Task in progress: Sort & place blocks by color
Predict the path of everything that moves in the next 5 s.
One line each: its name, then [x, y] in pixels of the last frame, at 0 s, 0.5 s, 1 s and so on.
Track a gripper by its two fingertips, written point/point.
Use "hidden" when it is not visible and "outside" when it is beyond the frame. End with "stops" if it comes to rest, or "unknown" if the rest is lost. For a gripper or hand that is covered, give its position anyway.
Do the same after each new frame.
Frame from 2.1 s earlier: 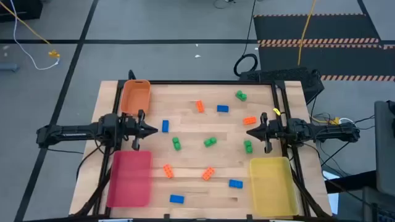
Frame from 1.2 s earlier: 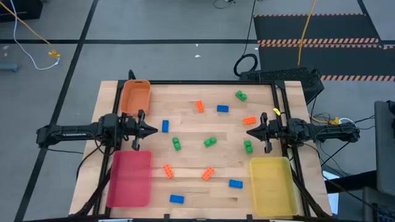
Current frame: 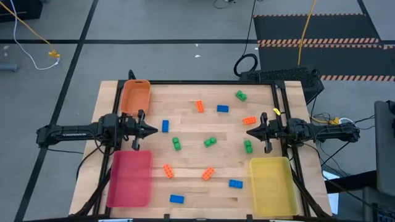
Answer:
robot's left gripper: [158, 131]/[158, 132] [158, 131]/[158, 132] [158, 131]/[158, 132] [158, 131]/[158, 132] [158, 131]/[158, 132] [158, 130]/[158, 132] [158, 129]/[157, 130] [158, 119]/[158, 121] [162, 111]/[166, 117] [162, 115]/[168, 121] [161, 121]/[169, 126]
robot's right gripper: [246, 133]/[246, 133] [246, 133]/[246, 133] [246, 133]/[246, 133] [246, 133]/[246, 133] [246, 133]/[246, 133] [247, 132]/[247, 132] [248, 131]/[248, 131] [251, 122]/[251, 121] [254, 105]/[260, 97] [252, 96]/[261, 89] [253, 94]/[262, 87]

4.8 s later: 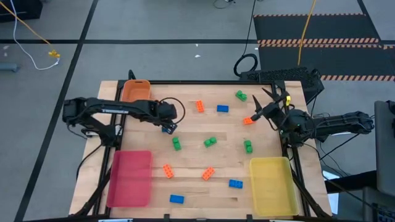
blue block: [165, 126] [165, 126] [165, 126] [165, 127] [164, 126] [161, 133] hidden hidden [143, 165] stops
robot's left gripper: [162, 119]/[168, 124] [159, 120]/[169, 127] [161, 123]/[172, 130] [165, 126]/[170, 129] [163, 123]/[167, 127] [163, 129]/[166, 133] [149, 143]/[153, 146] [139, 158]/[143, 161] [137, 153]/[146, 160] [163, 123]/[170, 131] [186, 104]/[190, 111]
robot's right gripper: [253, 95]/[261, 88] [253, 94]/[262, 87] [253, 94]/[262, 87] [253, 94]/[262, 87] [253, 94]/[262, 87] [253, 94]/[262, 87] [253, 95]/[262, 88] [254, 93]/[264, 86] [254, 93]/[264, 86] [251, 95]/[260, 88] [239, 96]/[245, 88]

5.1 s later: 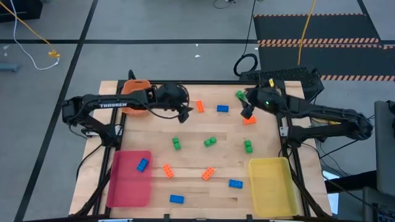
orange block: [249, 120] [249, 120] [249, 120] [250, 121] [250, 123] [248, 124] [251, 136] [262, 150] hidden [270, 178] [270, 179]
robot's left gripper: [190, 101]/[194, 108] [192, 101]/[195, 108] [190, 104]/[193, 111] [191, 105]/[194, 112] [191, 104]/[194, 111] [191, 105]/[194, 111] [192, 106]/[195, 112] [195, 111]/[197, 117] stops
robot's right gripper: [239, 99]/[245, 90] [246, 116]/[248, 107] [250, 124]/[250, 116] [248, 127]/[249, 118] [249, 124]/[250, 120] [246, 127]/[248, 123] [252, 141]/[254, 136] [271, 162]/[272, 157] [277, 166]/[281, 157] [261, 159]/[266, 148] [252, 142]/[259, 133]

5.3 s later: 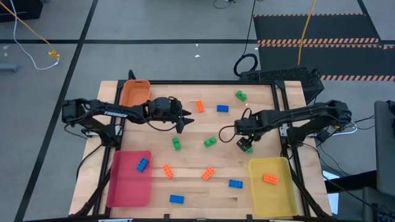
green block: [248, 147] [248, 147] hidden hidden [212, 118] [209, 117] [207, 117] [207, 118] [206, 119] [206, 120] hidden
robot's left gripper: [191, 114]/[194, 120] [190, 113]/[193, 120] [190, 112]/[193, 119] [190, 112]/[193, 119] [193, 111]/[195, 119] [197, 113]/[198, 122] [197, 112]/[198, 120] [200, 114]/[201, 124] [207, 113]/[208, 124] [208, 116]/[209, 124] [204, 113]/[206, 118]
robot's right gripper: [246, 144]/[254, 136] [245, 148]/[253, 142] [249, 149]/[255, 143] [248, 145]/[251, 142] [216, 129]/[218, 125] [206, 119]/[207, 114] [205, 120]/[205, 115] [204, 122]/[204, 117] [204, 124]/[204, 119] [204, 124]/[204, 119] [205, 124]/[206, 113]

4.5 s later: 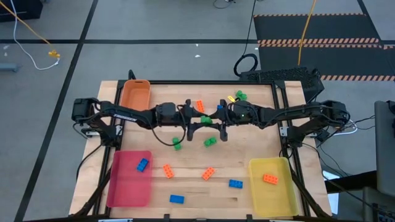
green block: [206, 120] hidden hidden hidden hidden hidden [135, 108] stops
robot's left gripper: [208, 116]/[209, 124] [204, 113]/[206, 118] [177, 94]/[181, 98] [145, 91]/[150, 93] [136, 91]/[146, 94] [161, 102]/[170, 110] [175, 130]/[177, 140] [177, 133]/[173, 146] [181, 136]/[174, 147] [181, 138]/[175, 146] [180, 139]/[177, 145]
robot's right gripper: [204, 124]/[204, 119] [205, 124]/[206, 113] [207, 122]/[209, 110] [207, 121]/[210, 109] [207, 121]/[210, 109] [210, 117]/[213, 105] [211, 116]/[214, 104] [211, 116]/[215, 104] [219, 111]/[224, 100] [225, 112]/[230, 100] [225, 111]/[230, 100]

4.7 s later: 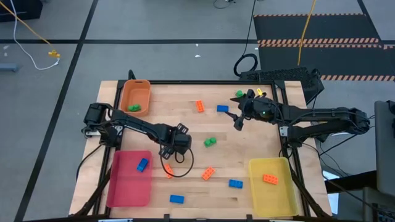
green block: hidden hidden hidden [150, 108] hidden hidden [135, 92] hidden hidden hidden [135, 92]
robot's left gripper: [181, 138]/[176, 146] [180, 140]/[178, 143] [174, 131]/[173, 134] [151, 107]/[151, 110] [143, 91]/[145, 94] [140, 85]/[142, 87] [136, 84]/[143, 90] [165, 94]/[171, 101] [196, 102]/[199, 108] [199, 102]/[201, 107] [196, 108]/[198, 113]
robot's right gripper: [225, 111]/[230, 100] [225, 111]/[230, 100] [225, 111]/[230, 100] [225, 112]/[230, 100] [228, 112]/[233, 100] [228, 112]/[233, 100] [228, 112]/[233, 100] [230, 108]/[237, 97] [227, 109]/[233, 98] [229, 104]/[236, 95] [233, 99]/[241, 90]

